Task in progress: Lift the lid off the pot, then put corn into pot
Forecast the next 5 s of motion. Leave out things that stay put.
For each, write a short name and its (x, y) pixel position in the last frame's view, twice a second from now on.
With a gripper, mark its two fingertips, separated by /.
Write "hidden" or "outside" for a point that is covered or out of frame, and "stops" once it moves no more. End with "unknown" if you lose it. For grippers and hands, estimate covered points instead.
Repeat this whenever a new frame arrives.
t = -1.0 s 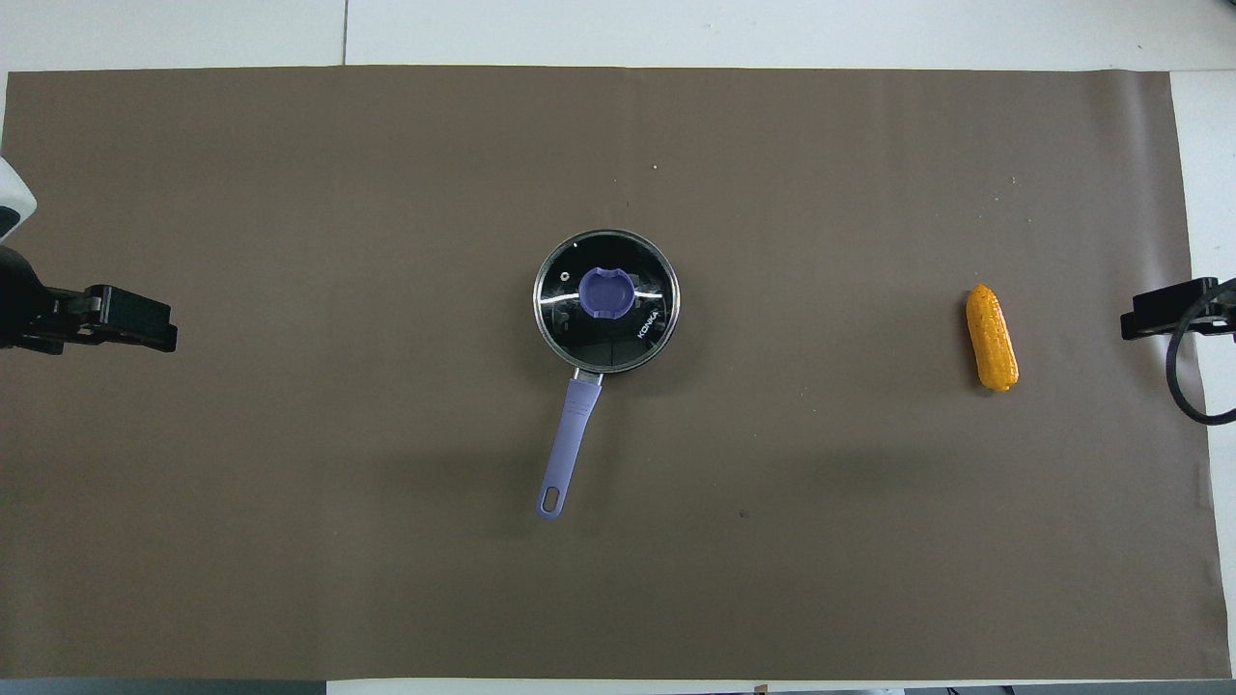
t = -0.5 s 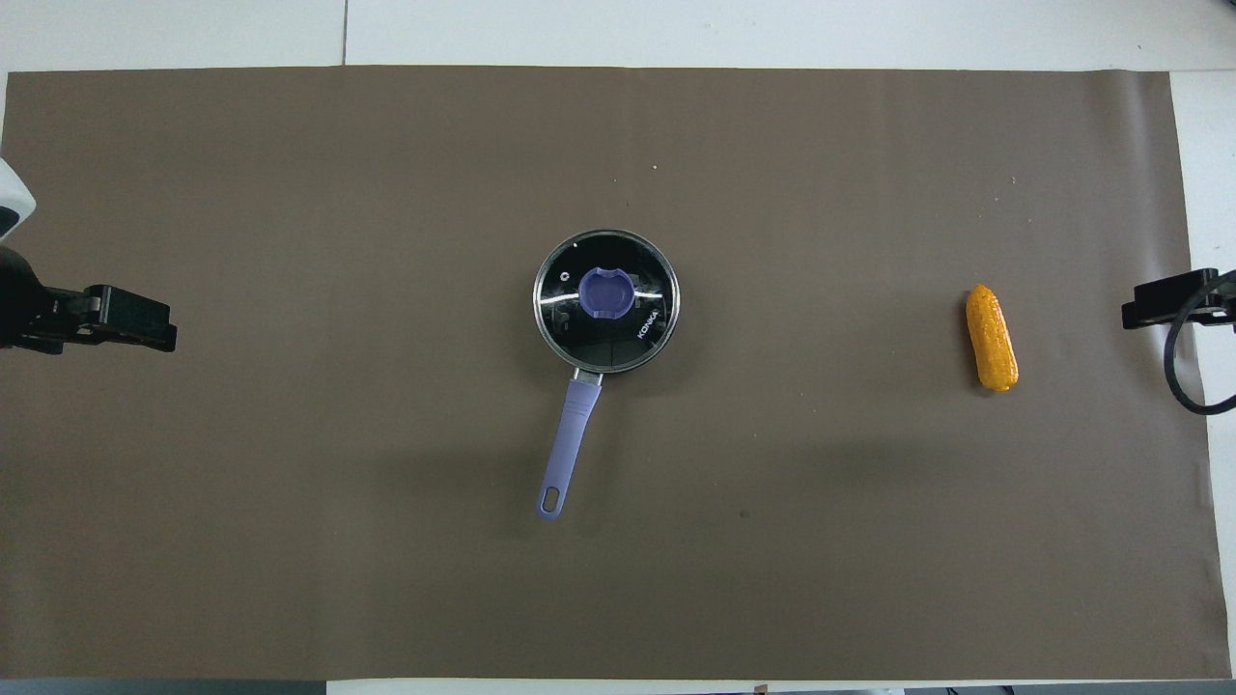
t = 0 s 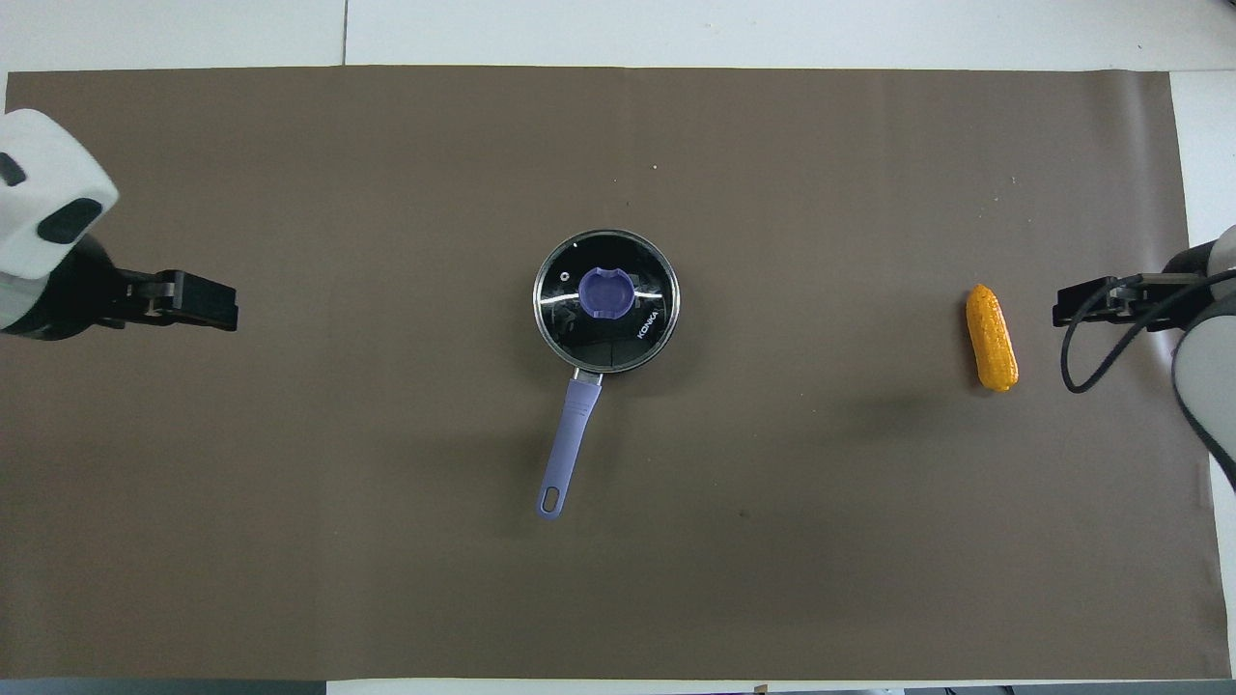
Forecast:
glass lid with purple knob: (606, 301) (606, 301) (606, 301) (606, 301) (606, 301) (606, 301) (606, 301) (602, 307) (499, 283) (282, 260) (197, 296)
yellow corn cob: (991, 338) (991, 338) (991, 337) (997, 321) (998, 300) (996, 295) (995, 295) (995, 295) (968, 281) (746, 266) hidden
robot's left gripper: (265, 311)/(161, 311) (580, 283)/(495, 278) (639, 299)/(561, 290) (645, 296)/(568, 287) (642, 293)/(566, 284) (643, 293)/(568, 284) (631, 290)/(579, 284) (630, 294)/(578, 287) (554, 274)/(493, 274) (294, 236)/(233, 238) (194, 278)/(139, 278)
robot's right gripper: (1125, 320)/(1040, 316) (1036, 343)/(966, 341) (1011, 348)/(967, 350) (1010, 338)/(981, 340) (1013, 308)/(982, 312) (1008, 308)/(977, 312) (1008, 308)/(977, 312) (1008, 308)/(977, 312) (995, 302)/(964, 305) (762, 288)/(729, 288) (622, 297)/(591, 299)

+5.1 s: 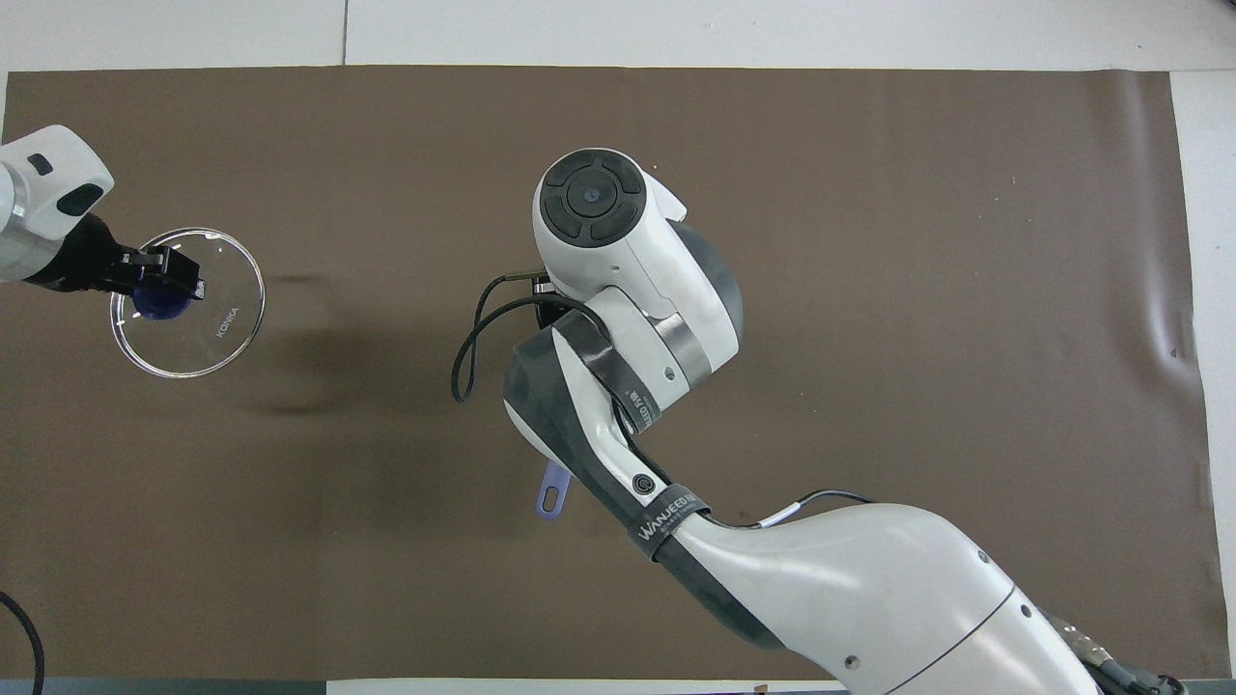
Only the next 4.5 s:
glass lid with purple knob: (187, 301) (189, 321) (201, 333) (211, 339) stops
robot's left gripper: (192, 286)/(138, 286) (193, 314)/(143, 315) (210, 326)/(162, 327) (213, 323)/(155, 324) (161, 269)/(78, 262) (152, 272)/(54, 264) (151, 309)/(47, 304) (160, 312)/(57, 308) stops
robot's right gripper: (620, 300)/(590, 302) (630, 321)/(593, 323) (729, 269)/(648, 269) (1085, 251)/(976, 252) (1150, 316)/(1042, 317) (1166, 339)/(1059, 339) (1174, 333)/(1067, 332) (1184, 312)/(1077, 309) (1213, 303)/(1106, 297) (1224, 306)/(1118, 297)

